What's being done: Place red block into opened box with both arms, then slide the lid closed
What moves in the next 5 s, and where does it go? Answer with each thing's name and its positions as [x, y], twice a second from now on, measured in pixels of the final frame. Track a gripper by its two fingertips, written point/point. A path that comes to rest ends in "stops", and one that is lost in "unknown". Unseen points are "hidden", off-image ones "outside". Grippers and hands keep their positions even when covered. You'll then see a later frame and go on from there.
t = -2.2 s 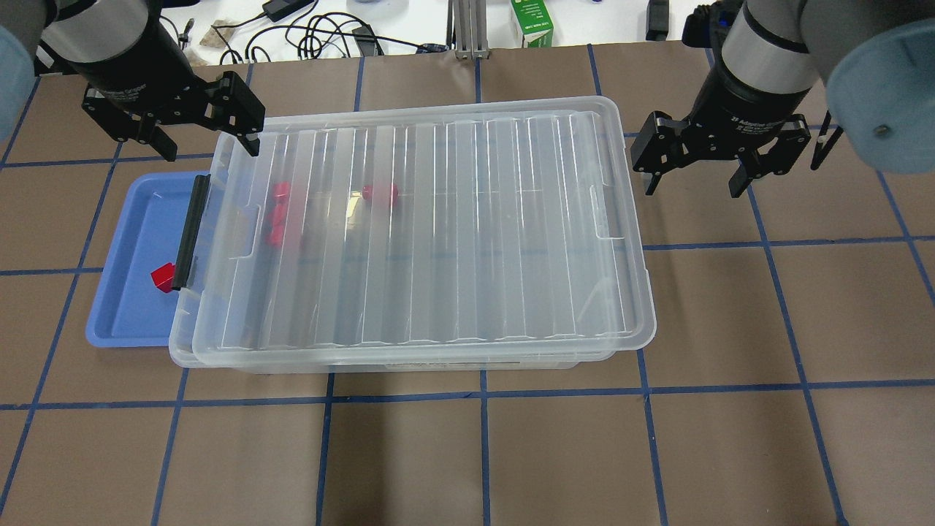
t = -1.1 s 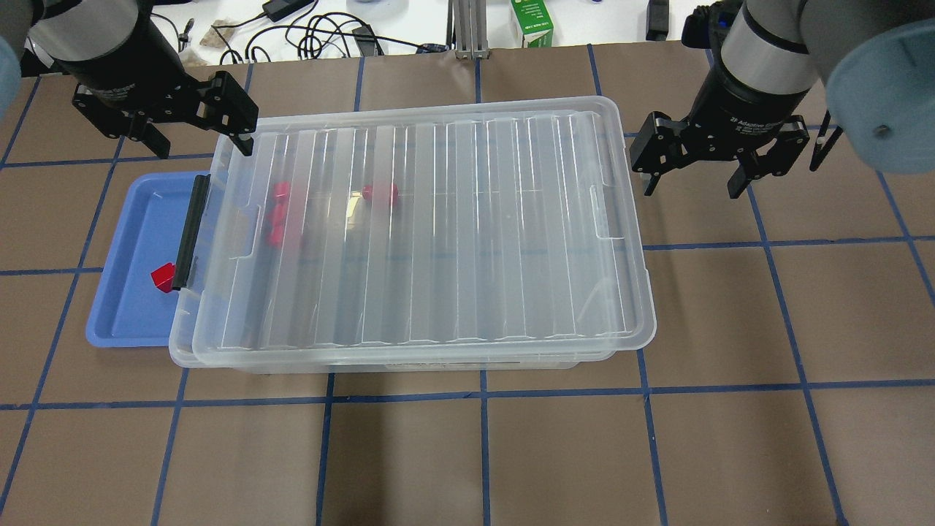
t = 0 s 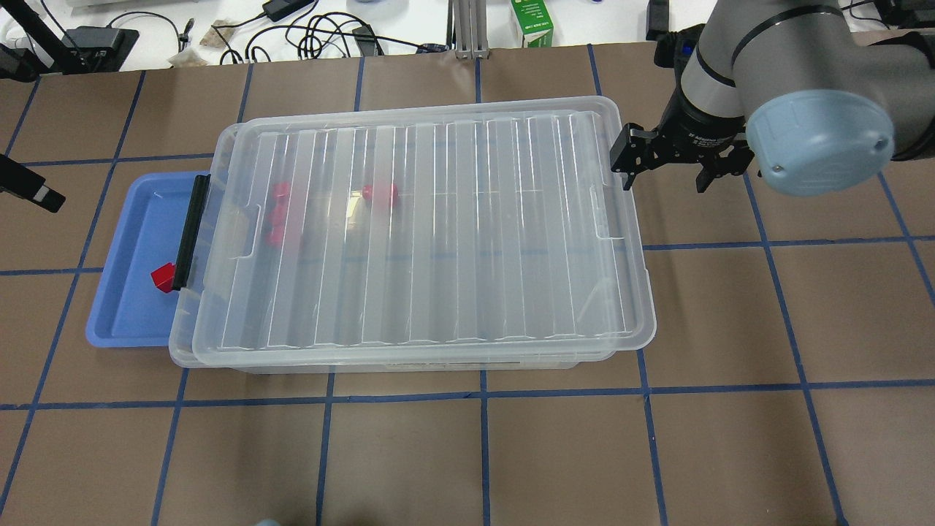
red block: [165, 276] [165, 276] [165, 276] [165, 276] [165, 276] [167, 277] [169, 274] [155, 256] [131, 230] [134, 212] [183, 210]
clear plastic lid: [424, 231] [424, 231] [424, 231] [424, 231] [424, 231] [424, 231] [428, 231] [448, 230] [478, 229] [506, 227] [522, 226]
robot's left gripper: [11, 186]/[61, 204] [85, 222]/[123, 244] [126, 251]/[157, 274] [142, 262]/[172, 285] [154, 269]/[183, 291] [162, 271]/[186, 290] [170, 274]/[181, 283] [154, 259]/[166, 268] [123, 228]/[138, 238] [103, 205]/[121, 214] [160, 176]/[180, 183]
robot's right gripper: [629, 184]/[696, 186] [625, 186]/[690, 188] [622, 193]/[686, 195] [620, 196]/[683, 198] [617, 199]/[680, 201] [618, 201]/[679, 202] [624, 200]/[686, 200] [637, 199]/[698, 197] [669, 196]/[731, 193] [694, 196]/[755, 191] [706, 194]/[767, 188]

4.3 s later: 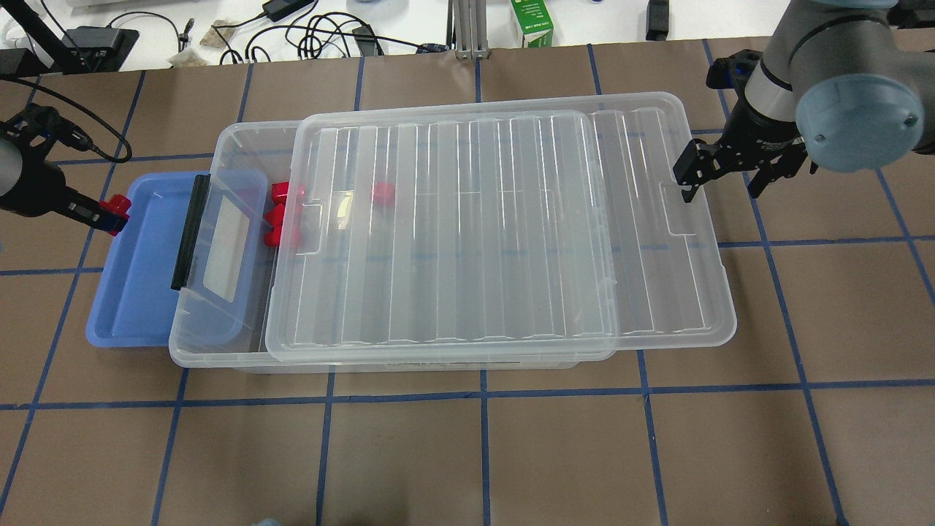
red block: [115, 213] [164, 211] [212, 209] [246, 219] [265, 243] [279, 262] [285, 265] [290, 271] [298, 285] stops
clear plastic lid: [500, 228] [516, 227] [532, 226] [546, 225] [557, 224] [565, 224] stops
robot's left gripper: [108, 215]/[125, 224] [131, 180]/[150, 188] [202, 184]/[224, 189] [249, 230]/[269, 234] [269, 250]/[289, 253] [277, 260]/[296, 263] [282, 265]/[302, 267] [279, 263]/[305, 266] [268, 258]/[311, 261] [249, 218]/[303, 223] [207, 179]/[270, 183]
robot's right gripper: [687, 196]/[748, 193] [701, 194]/[762, 189] [719, 194]/[780, 188] [735, 194]/[796, 186] [749, 195]/[809, 186] [751, 194]/[811, 185] [752, 188]/[814, 180] [766, 166]/[832, 157] [781, 143]/[856, 137] [710, 142]/[788, 135] [694, 146]/[771, 139]

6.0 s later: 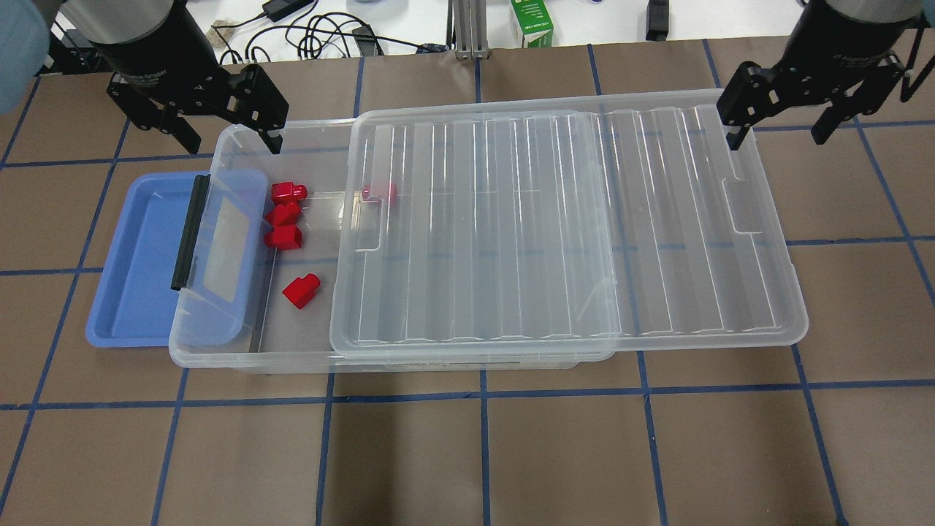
clear plastic lid: [565, 224] [565, 224] [565, 224] [565, 224] [565, 224] [563, 225] [559, 226] [524, 228] [483, 229] [453, 231] [437, 231]
robot's right gripper: [734, 144]/[812, 138] [798, 152]/[869, 145] [817, 165]/[880, 157] [800, 187]/[859, 180] [788, 198]/[845, 192] [776, 197]/[833, 194] [763, 202]/[821, 201] [729, 203]/[788, 205] [691, 204]/[752, 207] [662, 203]/[723, 207] [648, 202]/[709, 208]

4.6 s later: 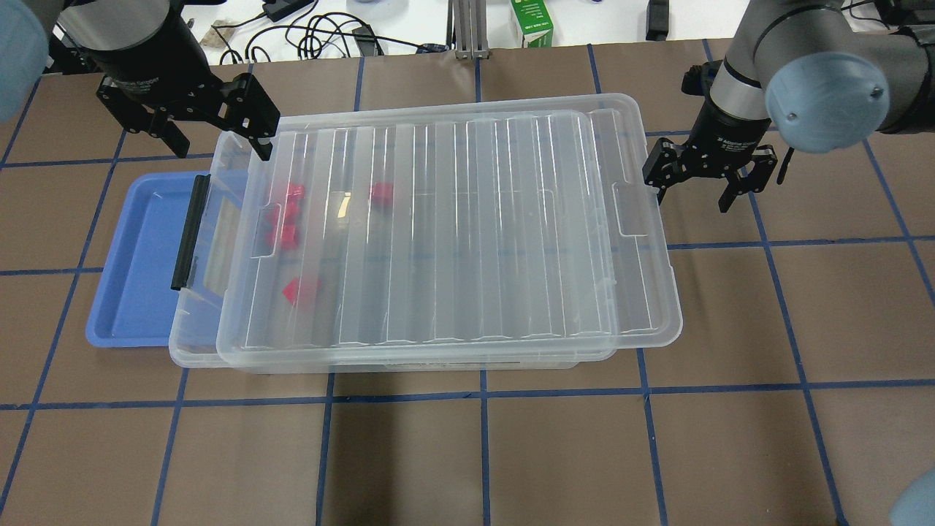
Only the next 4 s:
clear plastic lid: [449, 231] [436, 231] [428, 231] stops
robot's right gripper: [659, 202]/[720, 207] [645, 202]/[706, 208] [639, 201]/[700, 208] [636, 201]/[697, 208] [647, 170]/[712, 176] [672, 156]/[750, 163] [665, 184]/[747, 192] stops

